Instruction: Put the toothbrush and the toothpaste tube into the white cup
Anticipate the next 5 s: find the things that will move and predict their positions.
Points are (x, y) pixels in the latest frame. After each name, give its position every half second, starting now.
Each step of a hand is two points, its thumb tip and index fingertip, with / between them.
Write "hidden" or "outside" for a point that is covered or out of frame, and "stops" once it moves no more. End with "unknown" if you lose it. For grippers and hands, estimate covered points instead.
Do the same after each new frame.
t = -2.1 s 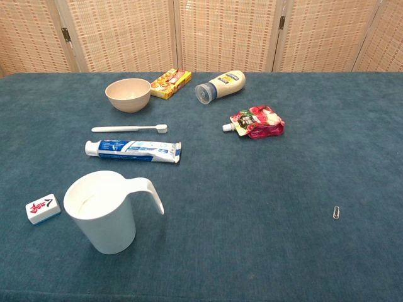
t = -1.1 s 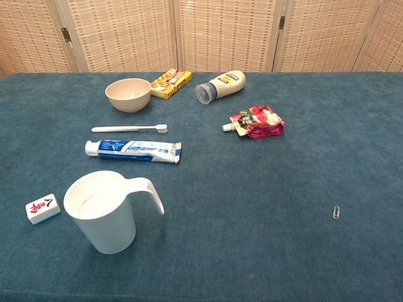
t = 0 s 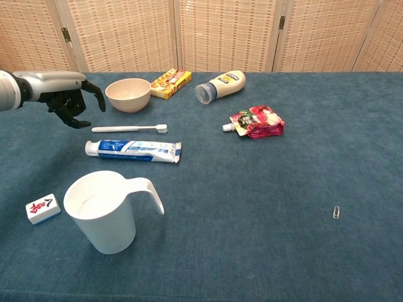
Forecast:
white toothbrush: (130, 129) (130, 129) (130, 129) (128, 133) (127, 136) (127, 136) (126, 136) (132, 112) (126, 87) (122, 98) (124, 121)
five-fingered robot hand: (90, 124)/(103, 111) (107, 123)/(117, 115) (114, 130)/(120, 123) (122, 135)/(125, 128) (126, 137)/(127, 131) (127, 138)/(127, 132) (127, 140)/(127, 133) (135, 116)/(131, 109) (126, 97)/(122, 89) (121, 110)/(118, 100) (122, 135)/(119, 124)

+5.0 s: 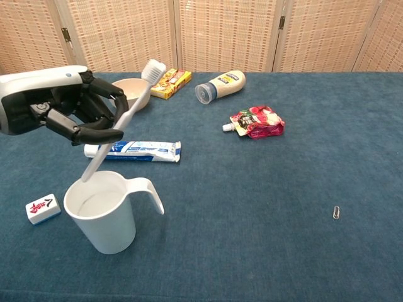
white toothbrush: (124, 121) (123, 144) (113, 165) (125, 190) stops
blue and white toothpaste tube: (133, 151) (133, 151) (133, 151) (133, 151) (133, 151) (133, 151) (133, 151) (135, 152) (136, 156) (130, 139) (118, 93)
five-fingered robot hand: (122, 135)/(119, 124) (122, 153)/(120, 140) (106, 154)/(116, 131) (91, 136)/(119, 81) (81, 91)/(93, 71) (111, 130)/(125, 109) (130, 152)/(144, 133) (142, 161)/(153, 143) (141, 165)/(152, 148) (141, 145)/(143, 128) (113, 90)/(105, 72)

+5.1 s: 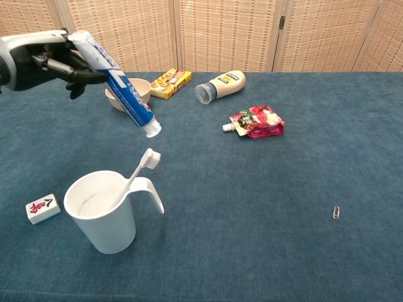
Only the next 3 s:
blue and white toothpaste tube: (115, 82) (50, 48) (36, 83) (56, 107) (73, 131) (86, 162) (85, 176)
five-fingered robot hand: (106, 77)/(96, 59) (31, 23)/(44, 12) (15, 71)/(45, 51) (41, 104)/(70, 81) (62, 132)/(84, 105) (63, 146)/(96, 113) (38, 105)/(69, 83)

